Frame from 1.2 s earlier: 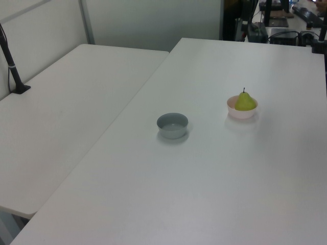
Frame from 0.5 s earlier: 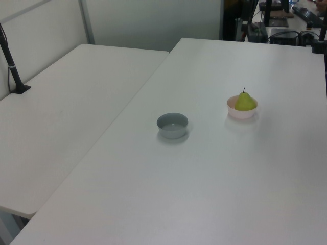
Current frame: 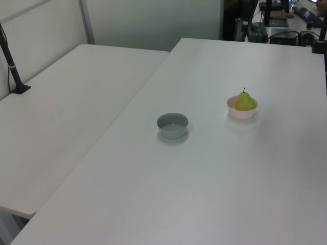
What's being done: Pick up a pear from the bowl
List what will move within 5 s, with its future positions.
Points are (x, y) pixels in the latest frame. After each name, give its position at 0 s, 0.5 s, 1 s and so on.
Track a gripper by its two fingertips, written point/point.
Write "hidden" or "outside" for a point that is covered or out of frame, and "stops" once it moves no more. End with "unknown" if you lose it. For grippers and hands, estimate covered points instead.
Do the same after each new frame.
green pear: (245, 103) (245, 103) (245, 103) (245, 103) (245, 103) (245, 103) (245, 102) (244, 94) (244, 67) (253, 41) (270, 34)
gripper: (248, 24)/(244, 31) (246, 33)/(250, 40) (243, 62)/(248, 70) (247, 81)/(252, 90) (246, 91)/(253, 100) (245, 100)/(249, 107) (245, 100)/(249, 106) (243, 91)/(247, 98) (243, 61)/(245, 67) (255, 33)/(256, 39) (276, 27)/(278, 32)

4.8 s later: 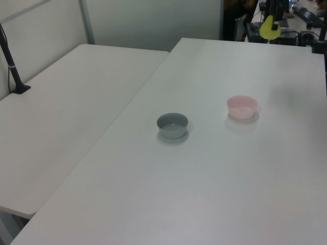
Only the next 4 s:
green pear: (270, 29) (269, 45) (265, 59) (266, 70) stops
gripper: (272, 24)/(274, 30) (272, 41)/(273, 46) (266, 56)/(267, 62) (269, 66)/(269, 72) (269, 67)/(270, 73) (269, 54)/(270, 63) (270, 22)/(267, 29) (267, 16)/(261, 24) (249, 24)/(243, 31)

